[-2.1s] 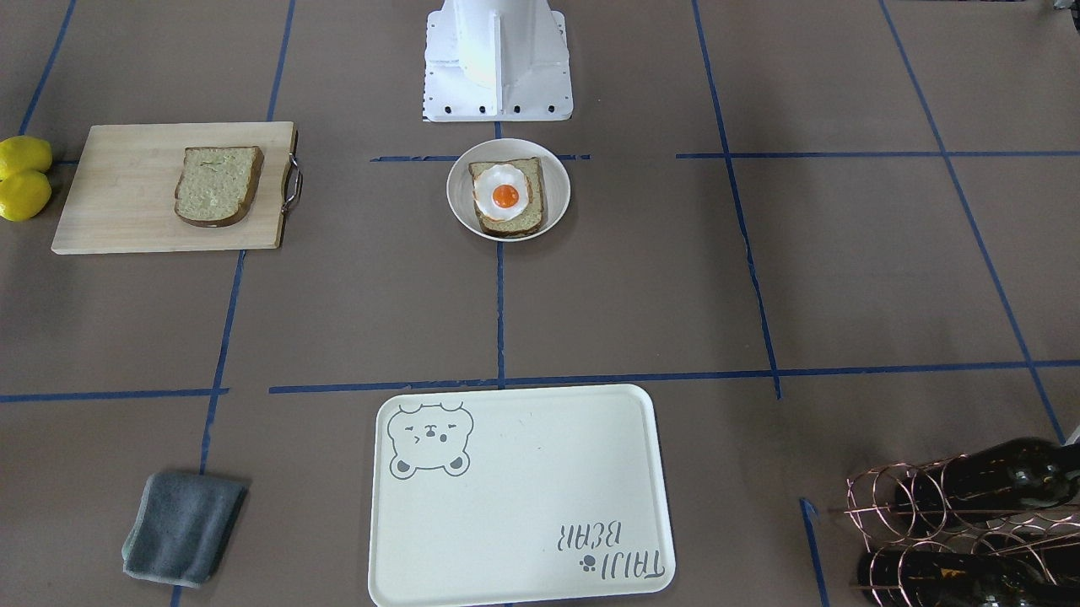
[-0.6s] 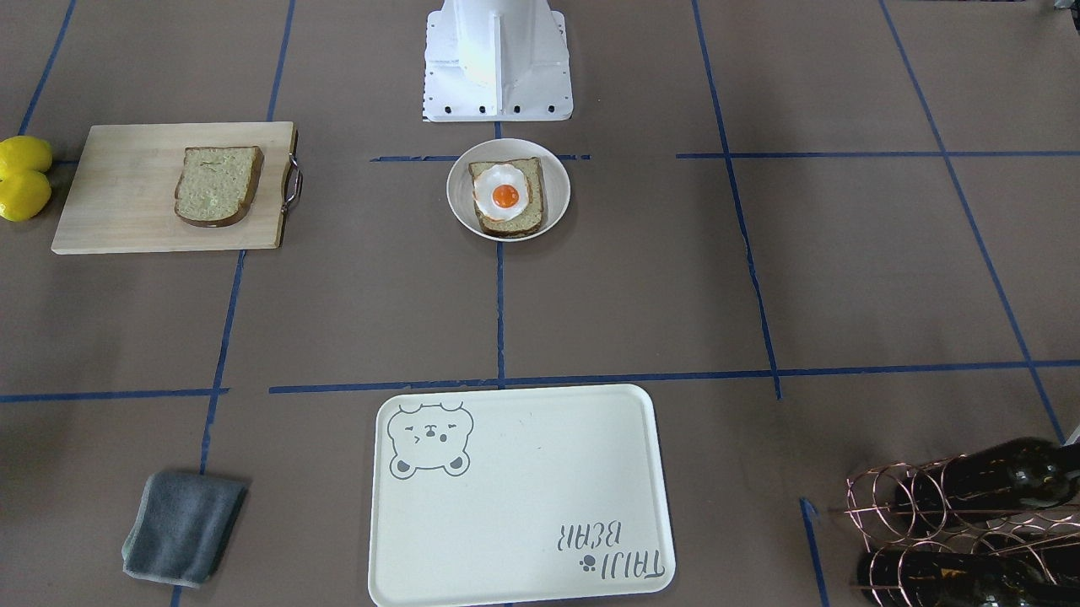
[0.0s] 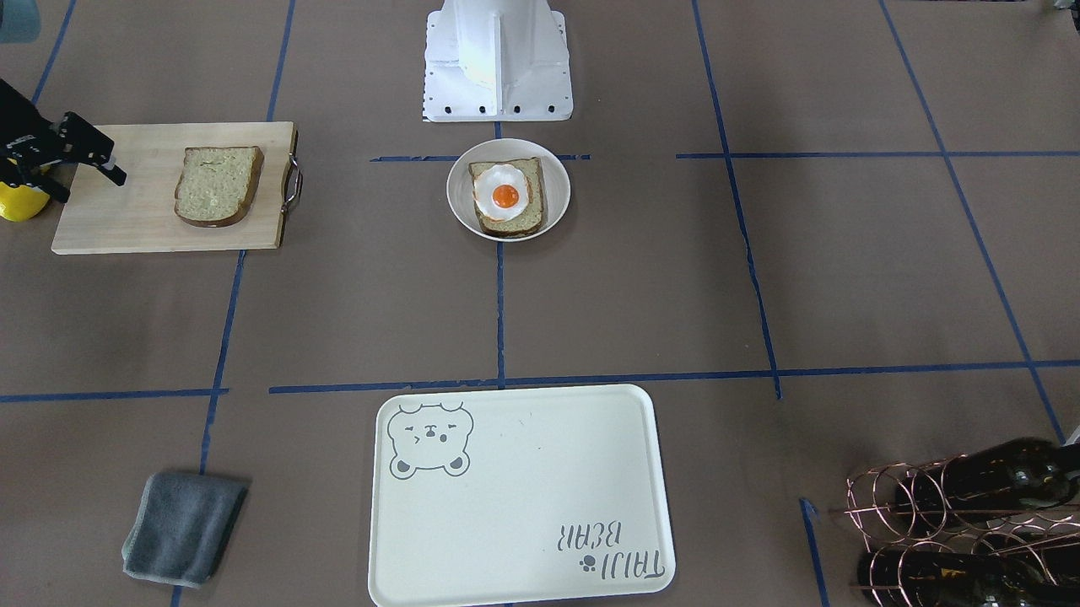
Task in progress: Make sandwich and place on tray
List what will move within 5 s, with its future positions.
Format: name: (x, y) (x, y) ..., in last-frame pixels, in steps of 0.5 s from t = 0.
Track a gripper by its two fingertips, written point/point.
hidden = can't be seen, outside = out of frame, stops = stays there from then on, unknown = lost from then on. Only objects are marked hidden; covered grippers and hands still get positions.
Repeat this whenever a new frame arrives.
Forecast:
plain bread slice: (218, 185) (218, 185) (218, 185) (218, 185) (220, 185) (232, 177) (283, 171) (373, 174) (451, 176) (495, 179) (511, 181)
robot's right gripper: (124, 182)/(71, 198) (192, 187)/(145, 195) (196, 190)/(170, 195) (200, 188)/(178, 192) (193, 189)/(189, 190) (198, 182)/(196, 183) (224, 161)/(221, 162) (314, 167)/(311, 168) (439, 179)/(436, 180) (484, 183)/(482, 184) (486, 181)/(483, 182)

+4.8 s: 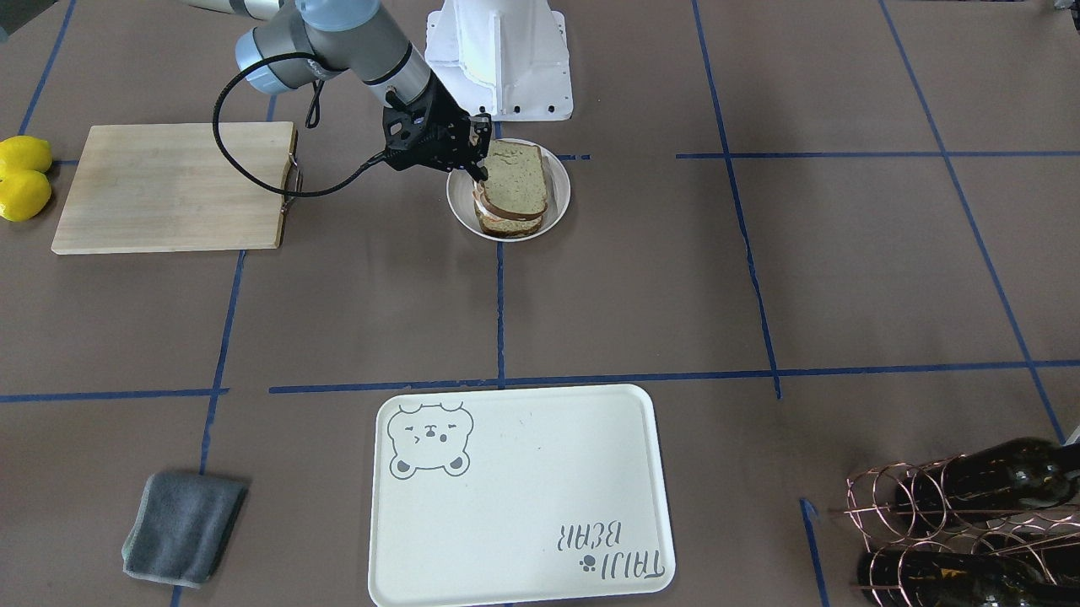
robot's left gripper: outside outside outside outside outside outside (1002, 253)/(938, 223) (791, 233)/(737, 214) (660, 199)/(610, 189) (602, 194)/(558, 188) (581, 199)/(549, 195)
robot's right gripper: (486, 181)/(483, 182) (485, 182)/(481, 183) (485, 184)/(446, 198) (402, 237)/(343, 252) (234, 273)/(164, 296) outside outside outside stops

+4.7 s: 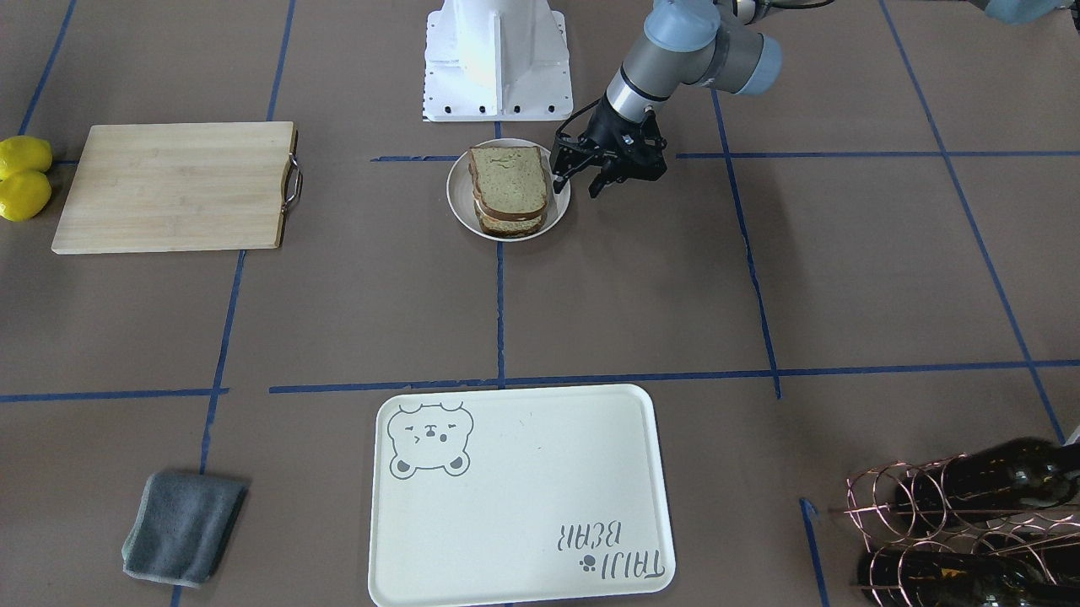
plain bread slice: (510, 182) (508, 183) (507, 185) (501, 182) (496, 200) (498, 255) (501, 310) (506, 364) (512, 418) (518, 472) (517, 480)
white round plate: (508, 191) (507, 191) (505, 192) (500, 188) (497, 208) (502, 265) (508, 323) (514, 376) (520, 428) (526, 480) (526, 488)
bread slice: (508, 196) (507, 197) (507, 198) (501, 196) (497, 216) (502, 275) (508, 333) (513, 386) (519, 438) (524, 490) (525, 497)
robot's left gripper: (595, 196)/(553, 191) (578, 199)/(547, 195) (566, 197)/(556, 195) (561, 194)/(559, 193) (559, 197)/(557, 197) (575, 235)/(573, 234) (580, 321)/(577, 320) (573, 402)/(570, 402) (591, 459)/(588, 459) (601, 476)/(598, 476) (603, 481)/(592, 481)

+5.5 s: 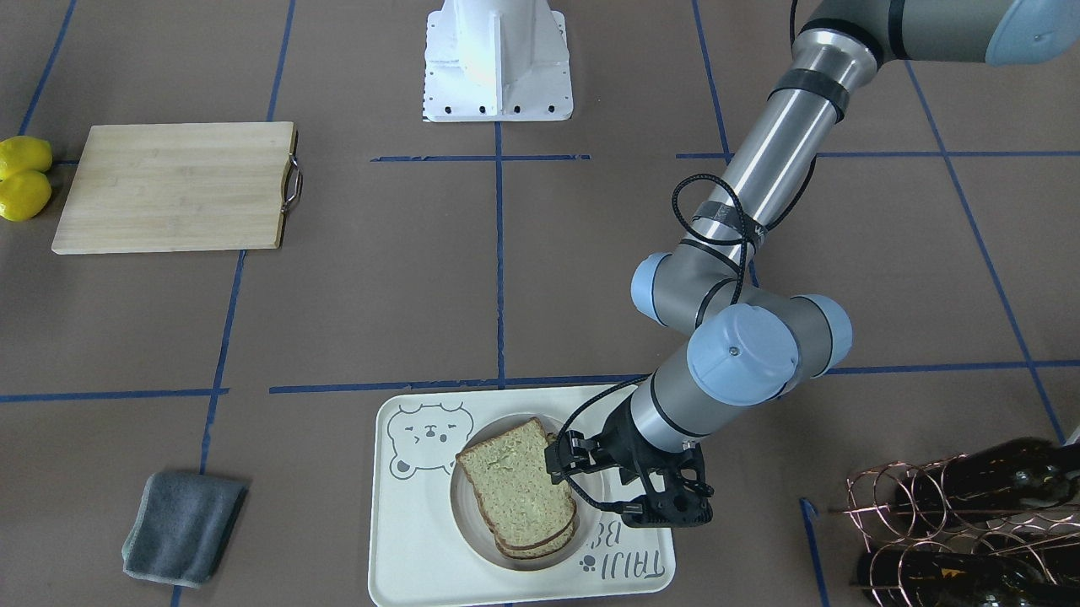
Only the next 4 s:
robot's left gripper: (618, 479)/(555, 478) (638, 438)/(572, 428) (783, 351)/(710, 329) (1019, 306)/(933, 278) outside/(1066, 232) outside outside outside outside

